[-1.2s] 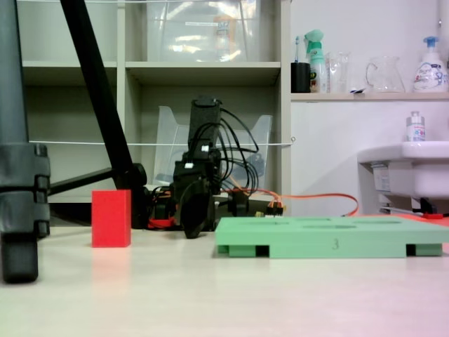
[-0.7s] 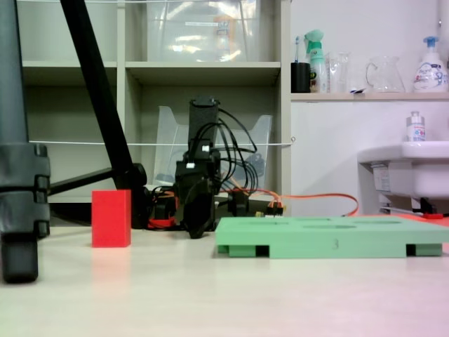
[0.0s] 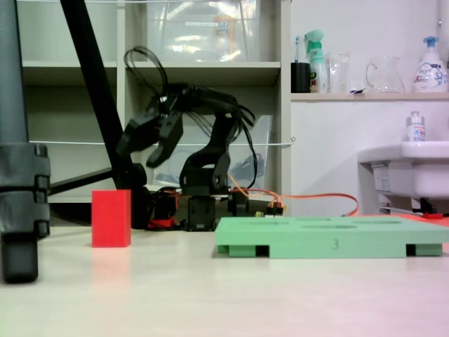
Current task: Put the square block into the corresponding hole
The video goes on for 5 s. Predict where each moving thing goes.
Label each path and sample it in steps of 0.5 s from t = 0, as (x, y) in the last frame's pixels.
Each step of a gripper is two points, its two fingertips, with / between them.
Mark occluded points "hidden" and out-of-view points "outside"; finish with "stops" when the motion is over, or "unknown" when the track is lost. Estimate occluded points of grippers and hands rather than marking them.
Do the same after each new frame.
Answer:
red square block: (112, 218) (112, 218) (112, 218) (114, 218) (120, 217) (157, 186) (243, 166) (297, 179) (311, 200) (314, 212) (312, 214)
black robot gripper: (120, 154)/(151, 166) (92, 161)/(136, 170) (87, 182)/(138, 193) (90, 199)/(139, 209) (95, 213)/(141, 217) (135, 182)/(178, 186) (224, 165)/(264, 165) (277, 180)/(316, 177) (291, 199)/(331, 197) (285, 201)/(332, 201) (274, 154)/(295, 154)

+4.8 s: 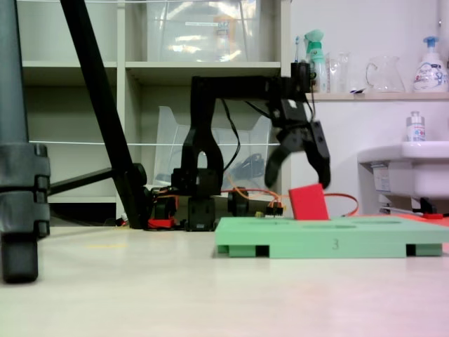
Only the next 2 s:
black robot gripper: (269, 187)/(325, 189) (243, 166)/(247, 165) (192, 219)/(196, 219) (192, 237)/(196, 237) (192, 237)/(196, 237)

